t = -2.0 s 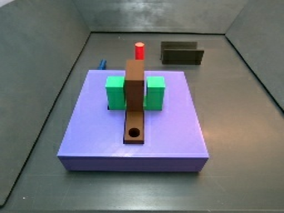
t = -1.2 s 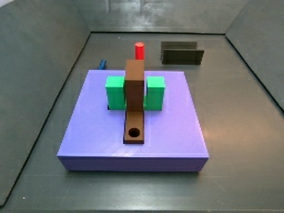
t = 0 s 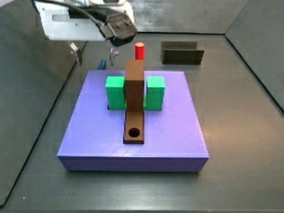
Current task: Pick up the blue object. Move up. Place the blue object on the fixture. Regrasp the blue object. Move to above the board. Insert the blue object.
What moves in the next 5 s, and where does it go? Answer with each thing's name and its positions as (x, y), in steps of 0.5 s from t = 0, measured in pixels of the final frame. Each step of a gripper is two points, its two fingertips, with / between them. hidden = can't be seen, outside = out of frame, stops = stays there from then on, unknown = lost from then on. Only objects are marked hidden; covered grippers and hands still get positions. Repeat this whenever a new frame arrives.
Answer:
blue peg: (100, 70) (100, 70) (100, 70) (100, 70) (99, 70) (98, 70) (97, 68) (97, 66) (96, 56) (96, 47) (101, 41)
gripper: (112, 64)/(81, 63) (111, 73)/(81, 72) (110, 75)/(80, 75) (108, 80)/(79, 79) (100, 80)/(87, 79) (101, 80)/(88, 79) (102, 76)/(88, 76) (103, 73)/(89, 73) (100, 57)/(85, 57) (102, 54)/(88, 55) (107, 48)/(93, 48)

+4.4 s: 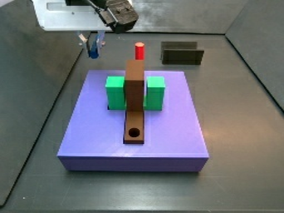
blue peg: (95, 48) (100, 42) (105, 37) (111, 31) (119, 24) (130, 24) (143, 25) (157, 24) (169, 27) (181, 30) (185, 36)
gripper: (101, 55)/(87, 56) (106, 49)/(92, 50) (111, 42)/(97, 43) (117, 34)/(103, 35) (126, 24)/(112, 24) (138, 26)/(123, 25) (149, 26)/(134, 25) (165, 24)/(150, 24) (176, 26)/(161, 27) (188, 29)/(174, 30) (193, 34)/(179, 36)

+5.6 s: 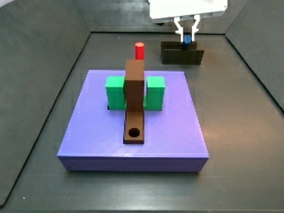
gripper: (194, 41)/(181, 42) (192, 44)/(179, 46) (201, 41)/(172, 44) (215, 16)/(183, 24) (223, 14)/(191, 21) (228, 12)/(196, 17) (230, 10)/(198, 14) (224, 14)/(193, 15) (213, 14)/(183, 16) (203, 24)/(172, 26) (198, 35)/(169, 38)

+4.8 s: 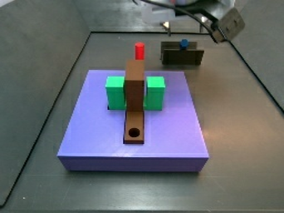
blue peg: (183, 47) (183, 47) (183, 47) hidden hidden hidden hidden hidden hidden (181, 35) (184, 24)
gripper: (200, 29)/(170, 32) (197, 40)/(167, 44) (198, 43)/(169, 47) (198, 43)/(169, 46) (196, 41)/(168, 44) (194, 43)/(166, 47) (189, 44)/(172, 46) (187, 44)/(174, 45) (186, 42)/(173, 44) (185, 42)/(173, 43) outside/(179, 1)

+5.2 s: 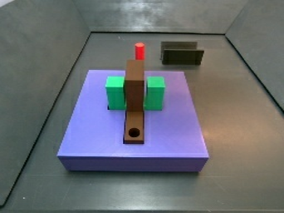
blue peg: hidden hidden hidden hidden hidden (118, 28) (136, 76) (149, 84) (142, 94) (135, 102) (134, 105)
gripper: outside outside outside outside outside outside (152, 56)/(118, 57) (169, 64)/(139, 67) (153, 85)/(125, 88) (147, 90)/(119, 93) (146, 92)/(118, 95)

